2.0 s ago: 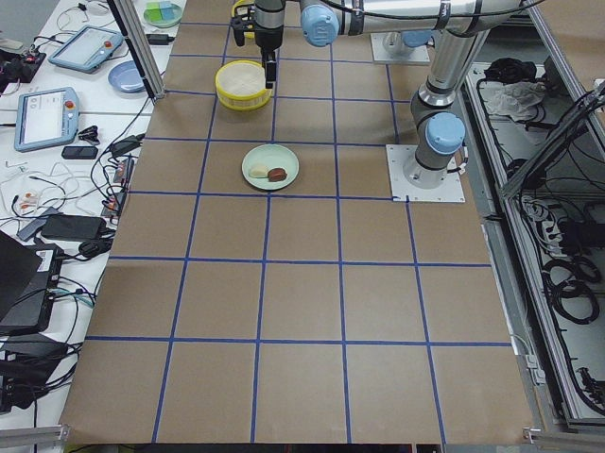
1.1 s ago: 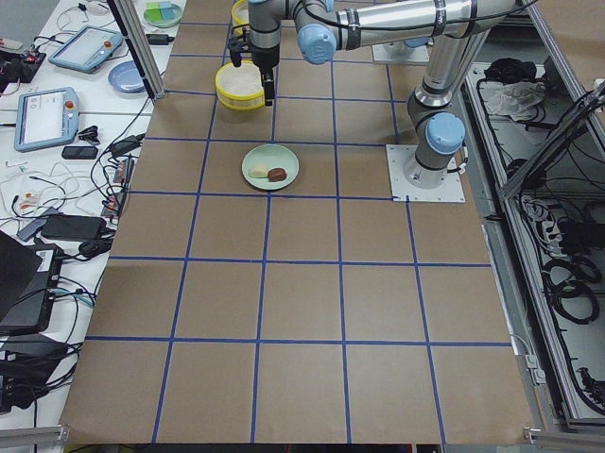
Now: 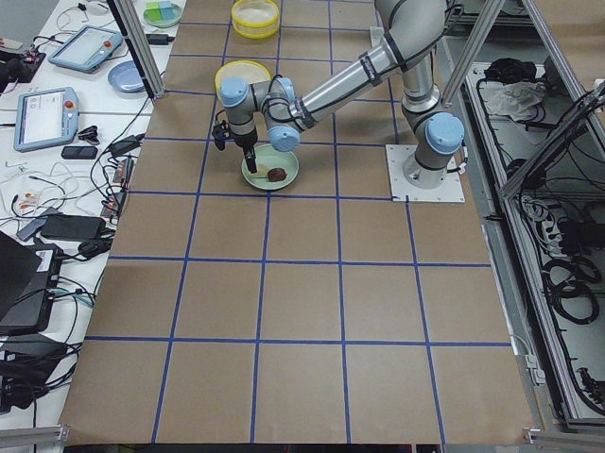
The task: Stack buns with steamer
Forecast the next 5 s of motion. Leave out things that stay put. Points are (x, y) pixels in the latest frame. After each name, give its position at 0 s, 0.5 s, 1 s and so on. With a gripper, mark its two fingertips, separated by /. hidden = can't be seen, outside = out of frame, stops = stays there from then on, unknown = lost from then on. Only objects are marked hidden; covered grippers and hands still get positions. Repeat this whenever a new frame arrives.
pale white bun: (258, 172) (258, 172) (254, 160) (241, 120) (235, 93) (243, 92) (249, 91) (249, 91) hidden hidden hidden
yellow steamer tier: (255, 18) (255, 18) (255, 17) (255, 15) (255, 13) (253, 10) (251, 9) (251, 12) (247, 29) (242, 47) (240, 65)
right gripper: (252, 174)/(254, 166) (253, 174)/(254, 168) (250, 162)/(251, 157) (238, 122)/(240, 117) (233, 95)/(235, 90) (241, 93)/(243, 89) (246, 90)/(248, 86) (246, 87)/(248, 81) (252, 122)/(253, 115) (258, 160)/(259, 152) (271, 182)/(272, 171)
left gripper: outside outside (253, 4)/(253, 1) outside outside outside outside outside outside (247, 35)/(248, 31) (246, 51)/(246, 46)

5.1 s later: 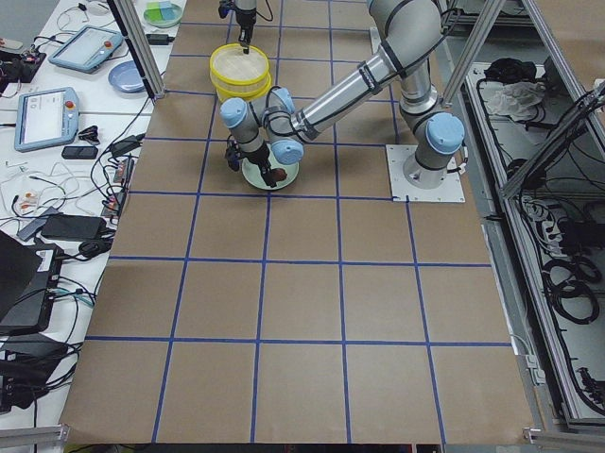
brown bun: (277, 175) (277, 175) (274, 170) (263, 153) (252, 136) (249, 114) (246, 92) (240, 74) (237, 74) stops
right gripper: (273, 186)/(274, 174) (272, 182)/(274, 173) (267, 174)/(271, 167) (257, 158)/(262, 150) (248, 141)/(252, 133) (246, 119)/(252, 113) (244, 98)/(251, 92) (239, 79)/(245, 73) (237, 75)/(246, 69) (237, 73)/(246, 66) (239, 84)/(246, 76)
left gripper: (246, 54)/(246, 49) (246, 54)/(246, 50) (246, 55)/(246, 50) (247, 55)/(247, 51) (248, 56)/(248, 51) (249, 55)/(249, 49) (250, 54)/(250, 47) (251, 41)/(251, 34) (253, 31)/(253, 24) (254, 22)/(254, 15) outside

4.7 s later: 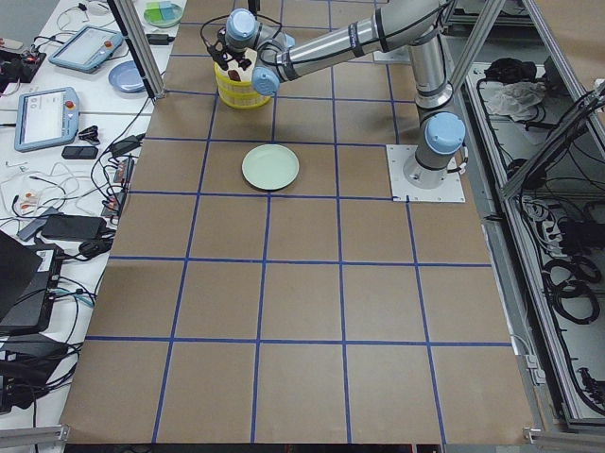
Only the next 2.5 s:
right gripper: (236, 73)/(247, 65) (240, 89)/(246, 81) (243, 105)/(245, 96) (258, 96)/(260, 88) (266, 97)/(267, 88) (273, 98)/(274, 90)

